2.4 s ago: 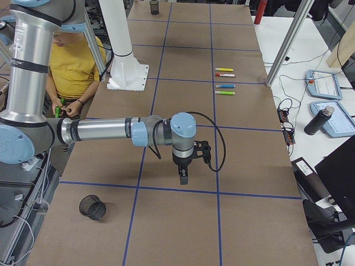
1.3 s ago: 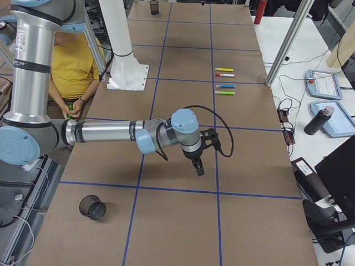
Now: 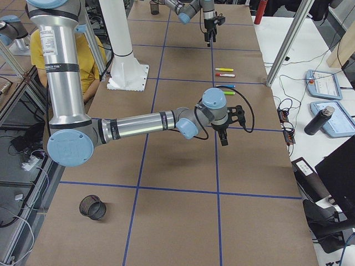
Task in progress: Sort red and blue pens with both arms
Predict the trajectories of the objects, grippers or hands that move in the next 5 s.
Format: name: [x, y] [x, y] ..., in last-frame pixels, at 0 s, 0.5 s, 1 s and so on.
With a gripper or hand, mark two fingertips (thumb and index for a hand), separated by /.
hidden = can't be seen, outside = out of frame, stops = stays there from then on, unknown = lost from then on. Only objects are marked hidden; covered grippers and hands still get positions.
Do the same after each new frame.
red and white marker pen: [225, 75] [225, 75] [225, 75] [225, 75] [225, 75] [225, 75] [225, 75] [225, 75] [223, 71] [221, 63] [219, 55]
robot's left gripper: [215, 43]/[210, 47] [215, 52]/[213, 56] [221, 62]/[221, 68] [221, 68]/[220, 75] [220, 72]/[219, 76] [220, 72]/[219, 76] [220, 73]/[219, 76] [220, 73]/[219, 76] [218, 74]/[218, 75] [218, 70]/[218, 71] [212, 55]/[212, 56]
robot's right gripper: [221, 126]/[225, 142] [221, 120]/[224, 135] stops

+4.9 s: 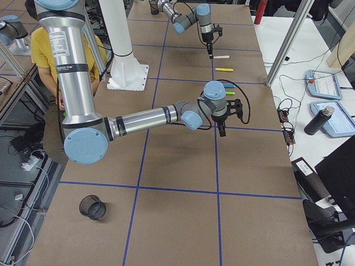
red and white marker pen: [220, 57] [218, 38] [217, 19] [216, 8] hidden hidden hidden hidden hidden [154, 4] [154, 5]
robot's left gripper: [213, 58]/[213, 58] [209, 35]/[209, 37] [208, 14]/[207, 16] outside outside outside outside outside outside outside outside

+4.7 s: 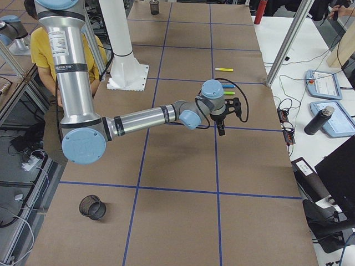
hand on the left: [65, 105]/[64, 108] [65, 105]/[64, 108] [65, 105]/[64, 108] [65, 105]/[64, 108] [65, 105]/[64, 109] [64, 106]/[63, 109] [64, 105]/[63, 110] [65, 105]/[64, 109] [66, 102]/[67, 107] [68, 98]/[71, 103] [71, 94]/[75, 99]
hand on the right: outside outside outside outside outside outside outside [67, 104]/[65, 109] [65, 100]/[63, 105] [63, 94]/[61, 99] [60, 88]/[58, 92]
robot's left gripper: outside outside outside outside outside outside outside outside/[209, 0] stops
robot's right gripper: [220, 118]/[223, 133] [220, 118]/[222, 133] [220, 117]/[223, 132] [220, 117]/[223, 131] [220, 117]/[223, 132] [219, 121]/[221, 136] [219, 124]/[221, 139] [222, 103]/[225, 117] [224, 88]/[227, 100] [227, 78]/[228, 88] [227, 75]/[227, 84]

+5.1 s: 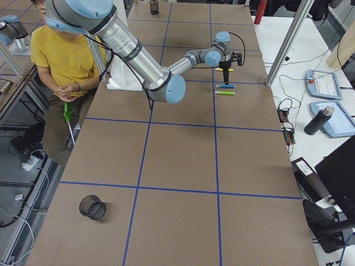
blue marker pen: [225, 86] [225, 86] [225, 86] [225, 86] [225, 86] [225, 86] [226, 87] [226, 84] [227, 81] [228, 78] [225, 95]
hand on the left: [71, 93]/[75, 99] [72, 92]/[78, 97] [74, 92]/[80, 96] [75, 91]/[82, 95] [75, 91]/[82, 95] [68, 97]/[69, 102] [65, 103]/[63, 108] stops
hand on the right: [60, 87]/[58, 91] [60, 86]/[58, 91] [61, 86]/[59, 90] [61, 85]/[59, 90] [61, 86]/[60, 91] [63, 95]/[61, 100] [66, 103]/[63, 107] [67, 104]/[64, 108] stops
robot's right gripper: [227, 76]/[227, 84] [221, 78]/[221, 85] [218, 81]/[218, 86] [218, 84]/[218, 88] [217, 85]/[217, 88] [217, 85]/[217, 88] [217, 86]/[217, 88] [217, 84]/[218, 86] [221, 74]/[221, 76] [218, 74]/[218, 76] [217, 84]/[217, 86]

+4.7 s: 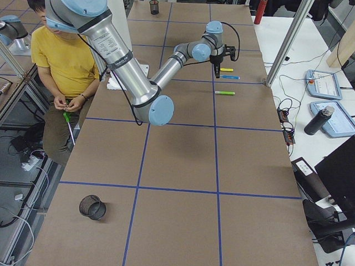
blue marker pen: [229, 77] [223, 103] [218, 129] [207, 156] [172, 187] [137, 187] [103, 186] [99, 176] [97, 179] [91, 186] [83, 192]
robot's left gripper: outside/[209, 3] outside/[206, 4] [207, 0]/[205, 4] [204, 1]/[203, 5] [204, 1]/[203, 5] [204, 1]/[203, 5] [204, 1]/[203, 5] [204, 1]/[202, 5] [204, 1]/[202, 5] [203, 1]/[201, 5] [201, 2]/[199, 6]
robot's right gripper: [218, 76]/[218, 78] [216, 90]/[216, 92] [213, 117]/[213, 120] [194, 155]/[194, 158] [158, 184]/[158, 188] [117, 190]/[115, 194] [94, 171]/[90, 174] [93, 158]/[90, 161] [92, 165]/[89, 166] [82, 171]/[79, 172] [73, 179]/[70, 181]

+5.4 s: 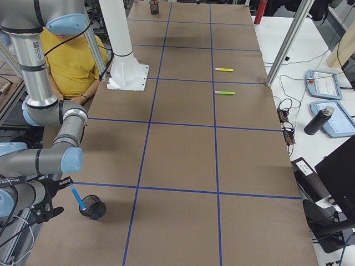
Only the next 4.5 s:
blue marker pen: [78, 197] [79, 201] [79, 204] [83, 205] [87, 206] [91, 207] hidden hidden hidden [90, 206]
robot's right gripper: [73, 182]/[69, 183] [73, 184]/[70, 186] [74, 188]/[71, 190] [79, 187]/[69, 192] [82, 188]/[64, 197] [93, 198]/[74, 210] [126, 204]/[107, 221] [171, 187]/[160, 207] [194, 162]/[190, 181] [196, 157]/[194, 175]

